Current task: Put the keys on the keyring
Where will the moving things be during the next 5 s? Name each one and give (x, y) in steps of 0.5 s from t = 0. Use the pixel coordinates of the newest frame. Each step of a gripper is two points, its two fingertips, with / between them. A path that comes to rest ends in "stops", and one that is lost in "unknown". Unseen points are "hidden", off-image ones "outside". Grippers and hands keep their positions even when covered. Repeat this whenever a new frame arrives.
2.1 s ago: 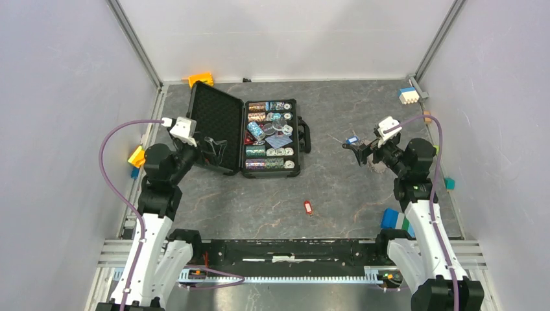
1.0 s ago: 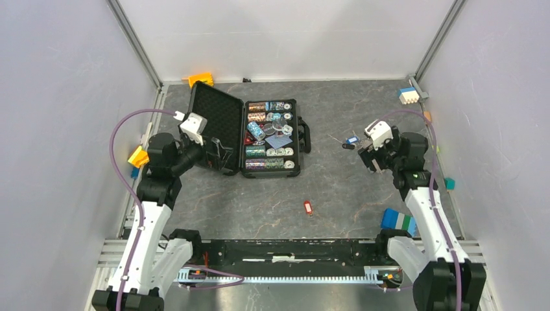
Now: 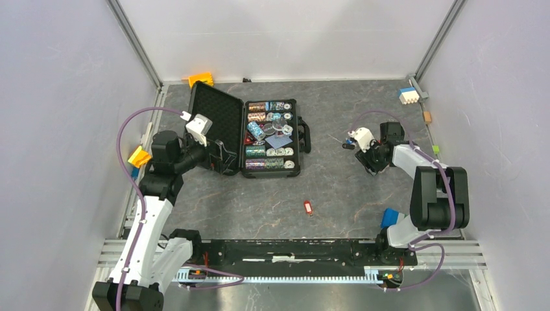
metal keyring with red handle and tagged keys: (375, 157) (375, 157) (375, 158) (365, 164) (331, 174) (321, 183) (325, 185) stops
robot's left gripper: (216, 143)/(235, 154) (217, 143)/(236, 154) (217, 143)/(236, 154) (226, 142)/(241, 153) (265, 143)/(272, 158) (288, 149)/(293, 162) (296, 159)/(299, 176) (289, 167)/(291, 185) (280, 169)/(281, 192) stops
robot's right gripper: (368, 170)/(375, 163) (373, 164)/(373, 164) (369, 163)/(369, 163) (355, 165)/(355, 165) (329, 158)/(329, 158) (320, 166)/(320, 166) (336, 170)/(336, 170) (349, 176)/(350, 171) (336, 188)/(338, 175) (331, 181)/(334, 170) (332, 179)/(333, 175)

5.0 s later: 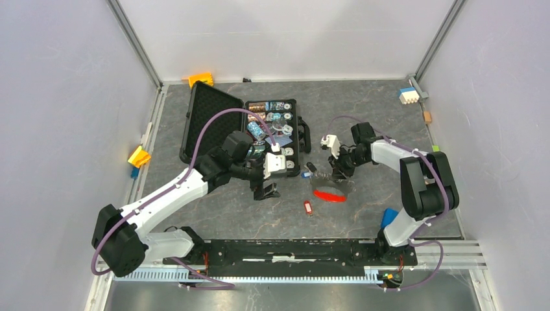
metal keyring with red handle and tagged keys: (327, 187) (327, 173) (323, 168) (315, 174) (311, 173) (308, 176) (308, 178) (308, 181) stops
robot's left gripper: (279, 172)/(280, 195) (278, 167)/(280, 191) (290, 153)/(294, 174) (298, 160)/(299, 171) (300, 172)/(300, 176) (298, 167)/(298, 174) (300, 164)/(300, 174) (303, 166)/(304, 173) stops
robot's right gripper: (332, 177)/(333, 175) (331, 158)/(331, 158) (323, 164)/(323, 164) (313, 169)/(313, 169) (309, 167)/(309, 167) (309, 172)/(309, 172) (309, 175)/(309, 175) stops

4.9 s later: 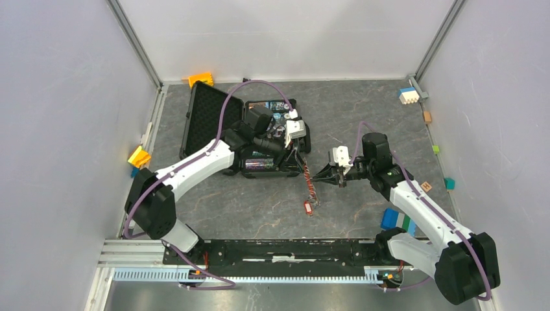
robot's right gripper: (311, 179)/(311, 179) (311, 179)/(311, 179) (311, 180)/(311, 180) (311, 180)/(311, 180) (311, 179)/(311, 179) (312, 183)/(312, 180) (312, 173)/(312, 166) (310, 175)/(309, 169) stops

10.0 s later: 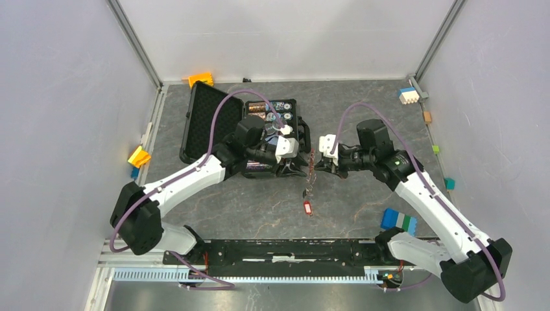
metal keyring with red handle and tagged keys: (311, 171) (312, 177) (311, 177) (311, 178) (310, 177) (310, 176) (310, 175) (309, 176) (308, 177) (310, 178) (309, 186)
robot's left gripper: (308, 166)/(307, 175) (308, 172)/(307, 179) (311, 172)/(310, 177) (313, 173)/(313, 173) (312, 177)/(312, 177) (310, 174)/(310, 174) (311, 173)/(311, 173) (310, 178)/(310, 178) (313, 173)/(313, 173) (312, 175)/(312, 175) (310, 181)/(310, 181)
robot's right gripper: (314, 168)/(314, 168) (314, 172)/(314, 172) (314, 172)/(314, 172) (314, 173)/(314, 173) (313, 179)/(313, 169) (317, 178)/(317, 171) (314, 179)/(314, 174) (316, 178)/(316, 172) (315, 186)/(313, 171) (314, 171)/(315, 163) (315, 168)/(315, 158)

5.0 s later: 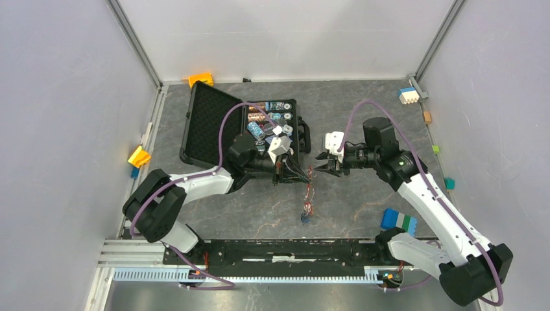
metal keyring with red handle and tagged keys: (309, 186) (307, 183) (303, 175) stops
robot's left gripper: (310, 181)/(310, 181) (307, 179)/(307, 179) (304, 174)/(304, 174) (305, 172)/(305, 172) (305, 175)/(305, 175) (305, 174)/(305, 174) (306, 174)/(306, 174) stops
robot's right gripper: (315, 168)/(316, 158) (316, 167)/(317, 157) (314, 172)/(314, 163) (316, 173)/(315, 164) (310, 176)/(309, 170) (308, 177)/(307, 172) (306, 174)/(306, 174) stops

